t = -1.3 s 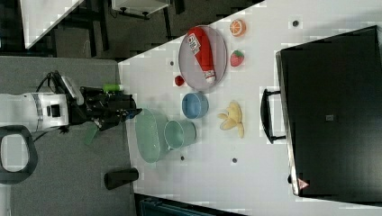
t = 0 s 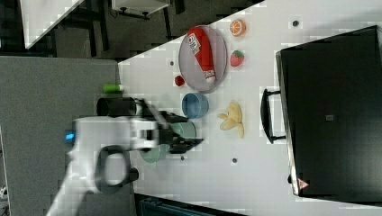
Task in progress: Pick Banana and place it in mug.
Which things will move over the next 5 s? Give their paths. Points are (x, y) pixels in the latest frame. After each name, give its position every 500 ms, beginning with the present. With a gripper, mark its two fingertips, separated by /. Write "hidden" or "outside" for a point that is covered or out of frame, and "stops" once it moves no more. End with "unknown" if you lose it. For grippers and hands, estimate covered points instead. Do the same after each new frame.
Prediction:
yellow peeled banana toy: (233, 117) (233, 117) (235, 121) (235, 120) (225, 118) (193, 119) (162, 121) (138, 126) (141, 133) (151, 141) (163, 143)
black robot gripper: (204, 140)/(188, 119) (220, 135)/(205, 117) (242, 139)/(226, 121) (245, 133)/(233, 121) (231, 127)/(223, 120) (200, 131)/(191, 123) (169, 135)/(158, 126) (145, 139)/(136, 131) (147, 145)/(139, 137) (155, 151)/(148, 143) (163, 152)/(155, 142)

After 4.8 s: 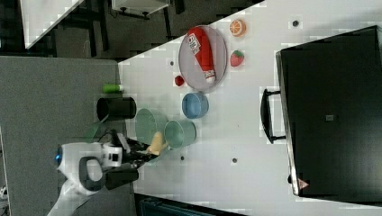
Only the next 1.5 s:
yellow peeled banana toy: (157, 145) (171, 140) (181, 137) (181, 137)
black robot gripper: (160, 155)/(153, 147) (166, 149)/(158, 135) (165, 147)/(155, 128) (144, 154)/(135, 132)

